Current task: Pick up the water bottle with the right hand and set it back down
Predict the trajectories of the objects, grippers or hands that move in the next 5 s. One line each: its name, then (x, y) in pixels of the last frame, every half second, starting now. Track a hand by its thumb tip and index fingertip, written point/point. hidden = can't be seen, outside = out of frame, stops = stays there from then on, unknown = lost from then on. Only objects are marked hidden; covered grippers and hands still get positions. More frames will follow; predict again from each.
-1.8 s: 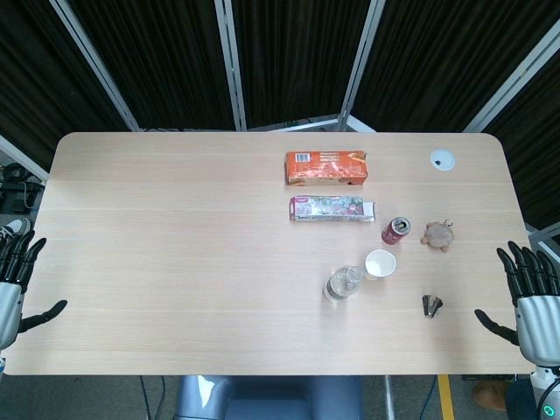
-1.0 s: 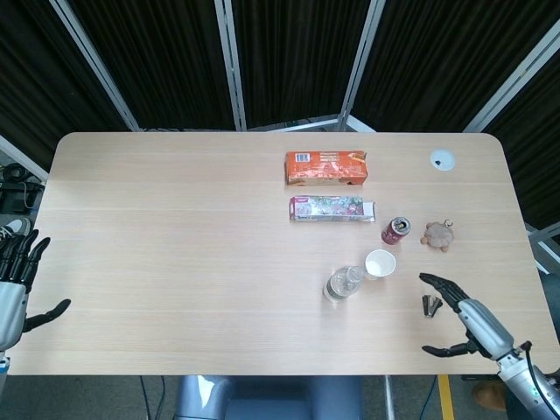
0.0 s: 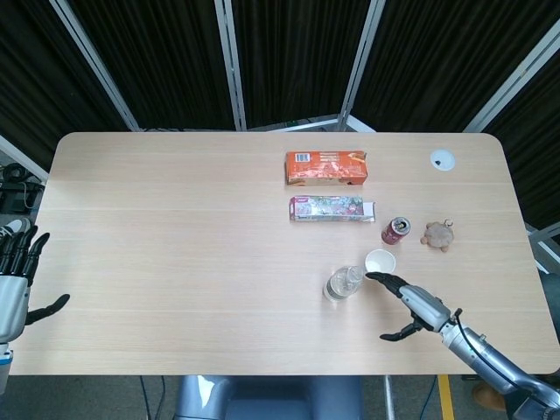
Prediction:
clear plastic water bottle: (342, 283) (342, 283) (342, 283) (337, 285) (337, 283) (338, 281) (339, 280) (350, 279) (403, 270) (429, 262) (439, 255)
right robot hand: (381, 337)/(366, 275) (370, 325)/(358, 262) (354, 315)/(344, 253) (334, 315)/(322, 254) (329, 307)/(319, 261) (325, 299)/(319, 269) (324, 293)/(323, 276) (333, 293)/(332, 276) (382, 283)/(383, 263) (415, 278)/(410, 251) (428, 272)/(419, 243)

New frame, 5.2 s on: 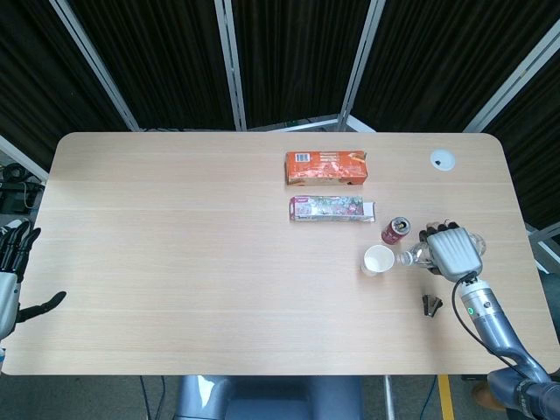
clear plastic water bottle: (443, 251) (436, 248) (438, 246) (440, 244) (442, 243) (444, 242) (443, 242) (439, 243) (414, 255) (371, 279) (329, 297)
right robot hand: (431, 270)/(421, 240) (422, 266)/(414, 235) (423, 264)/(414, 231) (425, 262)/(415, 229) (427, 260)/(418, 227) (430, 260)/(420, 227) (428, 260)/(420, 227) (422, 257)/(420, 229) (398, 268)/(398, 243) (355, 292)/(352, 271) (316, 314)/(309, 291)

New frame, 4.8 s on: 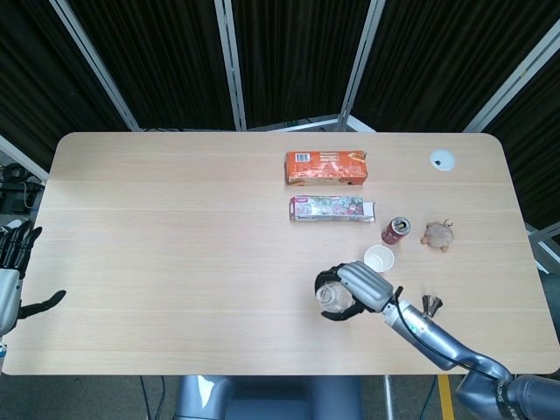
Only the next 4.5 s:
clear plastic water bottle: (336, 297) (318, 298) (323, 290) stops
right robot hand: (322, 313)/(316, 291) (306, 316)/(299, 290) (308, 304)/(305, 287) (306, 305)/(304, 289) (309, 306)/(299, 276) (312, 306)/(301, 268) (318, 315)/(307, 266) (330, 319)/(317, 259) (377, 305)/(357, 248) (432, 292)/(432, 231)

